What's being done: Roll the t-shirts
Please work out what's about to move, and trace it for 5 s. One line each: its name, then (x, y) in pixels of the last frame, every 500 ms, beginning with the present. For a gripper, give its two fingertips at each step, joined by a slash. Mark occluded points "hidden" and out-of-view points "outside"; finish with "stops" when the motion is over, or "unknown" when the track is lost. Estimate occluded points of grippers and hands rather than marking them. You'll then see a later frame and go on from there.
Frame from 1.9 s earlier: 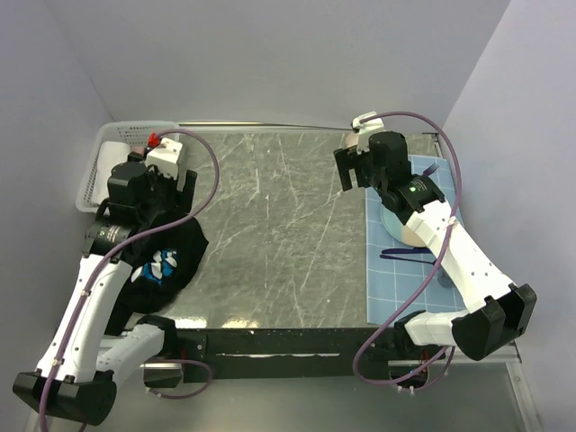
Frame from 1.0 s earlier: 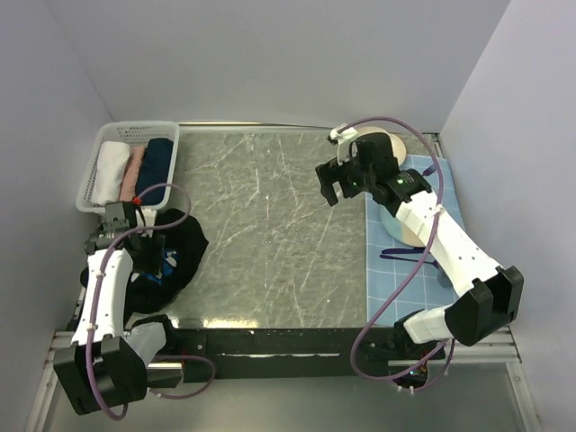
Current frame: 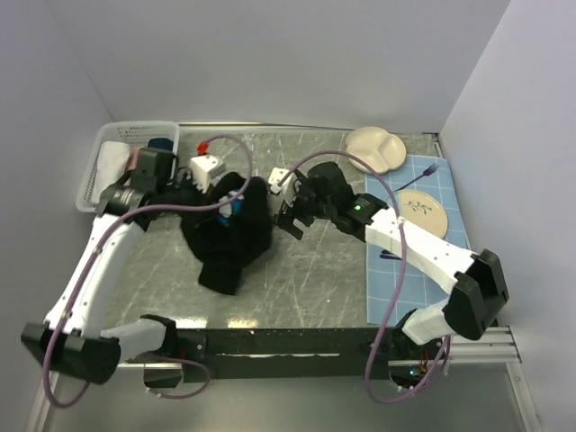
black t-shirt with daisy print: (226, 231) (264, 243) (264, 243) (263, 243) (263, 239) (272, 213) (278, 220) (279, 214) (275, 178) (267, 202) (268, 242)
robot's left gripper: (215, 214)/(215, 214) (212, 186)/(237, 194) (186, 227)/(213, 227) (167, 220)/(196, 217) (167, 219)/(196, 216) (188, 211)/(211, 209) (218, 254)/(237, 248) (236, 255)/(237, 254) (195, 172)/(195, 172) (147, 138)/(147, 138) (185, 181)/(199, 183)
robot's right gripper: (278, 226)/(290, 196) (298, 246)/(302, 215) (292, 271)/(285, 250) (299, 285)/(289, 271) (296, 267)/(296, 267) (307, 142)/(307, 142) (322, 162)/(322, 162) (327, 164)/(327, 164) (349, 125)/(349, 125) (382, 144)/(382, 144) (355, 195)/(370, 197)

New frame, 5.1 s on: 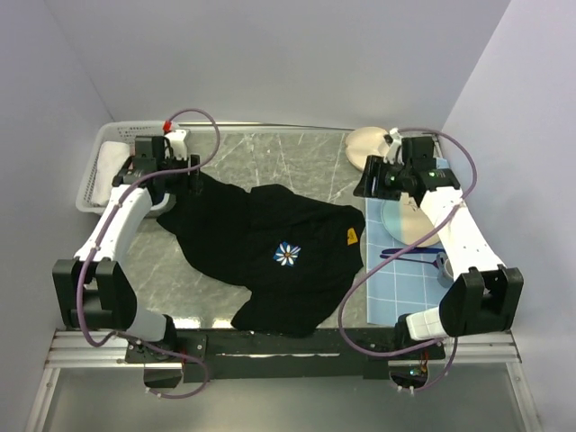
black t-shirt with daisy print: (269, 251) (269, 251) (269, 251) (269, 251) (269, 251) (269, 251) (269, 251) (270, 251) (273, 249) (285, 240) (306, 230)
robot's left gripper: (181, 183)/(202, 186) (176, 182)/(200, 180) (156, 187)/(181, 182) (152, 188)/(177, 182) (151, 188)/(176, 182) (153, 186)/(178, 182) (181, 178)/(202, 179) (200, 178)/(221, 179) (228, 183)/(228, 183) (164, 115)/(164, 115) (195, 162)/(219, 172)
robot's right gripper: (353, 192)/(370, 194) (273, 200)/(279, 184) (251, 226)/(249, 209) (255, 236)/(253, 222) (255, 228)/(254, 223) (262, 208)/(262, 208) (309, 163)/(309, 163) (334, 180)/(334, 180) (348, 174)/(348, 174) (374, 119)/(374, 119) (369, 110)/(369, 110)

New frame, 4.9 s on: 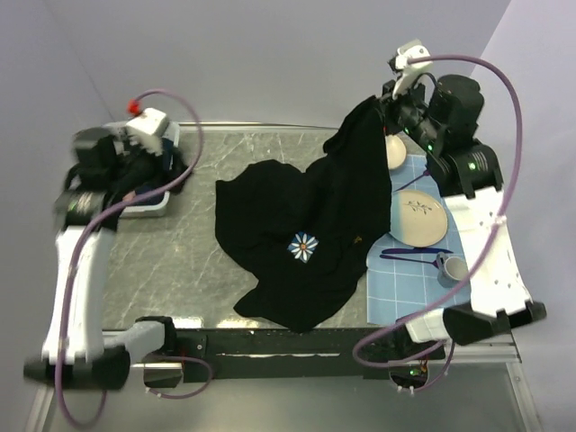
black t-shirt with daisy print: (308, 229) (301, 238) (301, 238) (300, 224) (287, 164) (257, 190) (261, 212) (261, 212) (261, 212) (259, 207) (258, 142)
robot's left gripper: (168, 157)/(195, 170) (224, 178)/(246, 180) (230, 181)/(250, 184) (245, 181)/(245, 181) (189, 97)/(189, 97) (201, 215)/(215, 218) (199, 177)/(220, 178) (204, 168)/(223, 167) (209, 174)/(221, 173) (212, 165)/(212, 165) (124, 72)/(124, 72)
robot's right gripper: (374, 100)/(374, 100) (357, 140)/(357, 140) (358, 141)/(358, 141) (357, 140)/(357, 140) (380, 76)/(380, 76) (365, 159)/(365, 159) (364, 181)/(364, 181) (360, 179)/(360, 179) (358, 180)/(358, 180) (360, 171)/(360, 171) (417, 64)/(417, 64)

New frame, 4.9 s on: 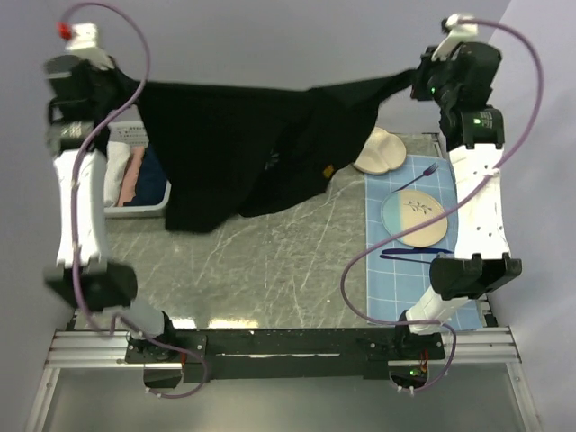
black t-shirt with daisy print: (254, 144) (278, 134) (273, 169) (268, 205) (261, 257) (262, 246) (267, 229) (270, 217) (268, 214) (268, 218) (266, 224)
robot's left gripper: (136, 81)/(136, 81) (101, 70)/(101, 70) (19, 67)/(19, 67) (78, 58)/(78, 58) (179, 155)/(179, 155) (188, 144)/(188, 144) (191, 128)/(191, 128) (200, 114)/(200, 114) (194, 108)/(194, 108) (190, 113)/(190, 113) (192, 120)/(192, 120)
robot's right gripper: (412, 74)/(412, 74) (456, 42)/(456, 42) outside (485, 19)/(485, 19) (347, 142)/(347, 142) (346, 126)/(346, 126) (355, 114)/(355, 114) (360, 113)/(360, 113) (344, 111)/(344, 111) (344, 133)/(344, 133) (340, 144)/(340, 144)

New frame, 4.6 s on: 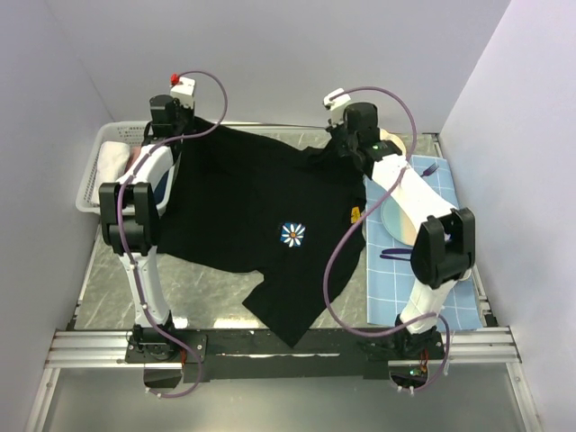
black t-shirt with daisy print: (267, 220) (266, 225) (265, 231) stops
robot's left gripper: (190, 115)/(190, 115) (186, 120)/(186, 120) (186, 129)/(186, 129) (188, 154)/(188, 154) (184, 166)/(184, 166) (181, 168)/(181, 168) (175, 157)/(187, 169) (223, 147)/(227, 151) (208, 179)/(210, 180) (202, 187)/(203, 188) (199, 187)/(200, 188)
robot's right gripper: (339, 138)/(339, 138) (341, 155)/(341, 155) (348, 181)/(348, 181) (349, 201)/(349, 201) (347, 212)/(347, 212) (344, 219)/(344, 219) (334, 231)/(348, 223) (354, 190)/(372, 187) (349, 181)/(361, 182) (350, 188)/(359, 191) (355, 186)/(355, 186)

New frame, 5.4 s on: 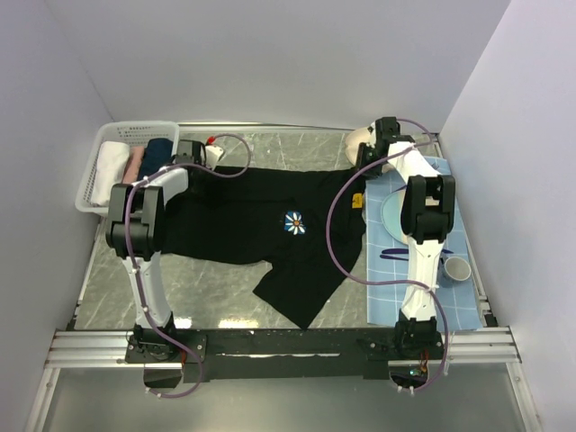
robot's left gripper: (197, 186)/(200, 188) (191, 196)/(198, 203) (177, 240)/(182, 245) (171, 237)/(176, 242) (163, 255)/(167, 259) (157, 264)/(161, 268) (163, 212)/(169, 217) (173, 236)/(177, 240) (170, 241)/(174, 244) stops
robot's right gripper: (352, 178)/(358, 179) (359, 163)/(374, 157) (316, 260)/(315, 248) (318, 289)/(314, 281) (323, 283)/(320, 278) (338, 300)/(335, 294) (357, 185)/(365, 181) (358, 200)/(366, 200) (359, 200)/(366, 200) (360, 202)/(366, 201) (363, 189)/(370, 189)

